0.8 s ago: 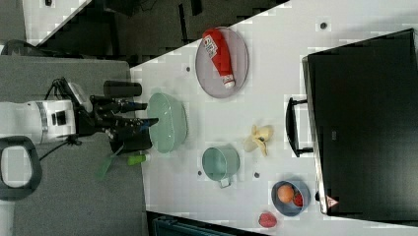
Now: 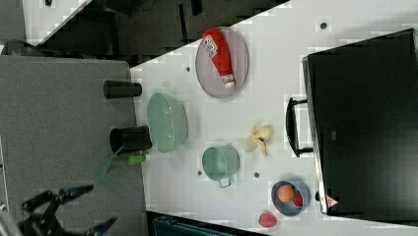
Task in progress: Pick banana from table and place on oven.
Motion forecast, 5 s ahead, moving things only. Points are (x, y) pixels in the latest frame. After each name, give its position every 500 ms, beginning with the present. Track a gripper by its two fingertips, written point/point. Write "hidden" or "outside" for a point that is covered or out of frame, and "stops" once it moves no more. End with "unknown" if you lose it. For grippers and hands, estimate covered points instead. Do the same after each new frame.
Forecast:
peeled yellow banana: (259, 138) (259, 138) (259, 138) (260, 138) (261, 138) (257, 138) (226, 138) (187, 138) (163, 146) (212, 150) (260, 144)
black two-finger gripper: (93, 187)/(117, 219) (147, 165)/(167, 192) (200, 142)/(217, 166) (234, 132)/(250, 153) (252, 131)/(266, 149) (252, 136)/(261, 144) (222, 136)/(231, 143) (183, 136)/(194, 144) (157, 146)/(169, 153) (203, 147)/(216, 157) (248, 141)/(265, 156)

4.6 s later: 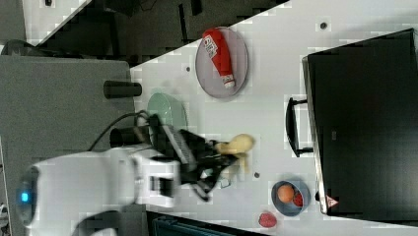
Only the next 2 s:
peeled yellow banana: (236, 151) (270, 142) (304, 132) (322, 128) (320, 128)
black two-finger gripper: (226, 146)/(238, 158) (257, 140)/(275, 155) (288, 133)/(312, 152) (286, 127)/(315, 147) (241, 122)/(273, 141)

